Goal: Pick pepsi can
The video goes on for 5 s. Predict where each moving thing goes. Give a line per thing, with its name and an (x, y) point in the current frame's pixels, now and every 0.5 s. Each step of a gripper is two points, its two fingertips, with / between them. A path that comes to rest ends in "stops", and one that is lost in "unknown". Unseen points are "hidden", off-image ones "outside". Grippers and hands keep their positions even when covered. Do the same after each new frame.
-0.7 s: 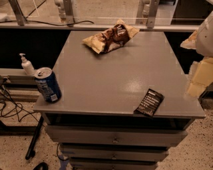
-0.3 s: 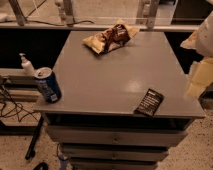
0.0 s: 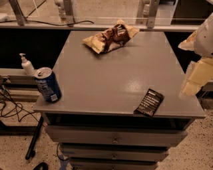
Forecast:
blue Pepsi can: (48, 85) (48, 85) (48, 85) (48, 85) (48, 85) (48, 85) (48, 85) (48, 85) (46, 84) (48, 78) (58, 64)
robot gripper: (183, 97)/(179, 46) (152, 101)/(155, 56) (131, 103)/(138, 59) (117, 102)/(126, 57) (102, 101)/(113, 56) (81, 108)/(93, 64) (58, 112)/(72, 68) (39, 109)/(54, 70) (32, 100)/(46, 70) (34, 89)/(46, 66) (45, 74)/(56, 54)

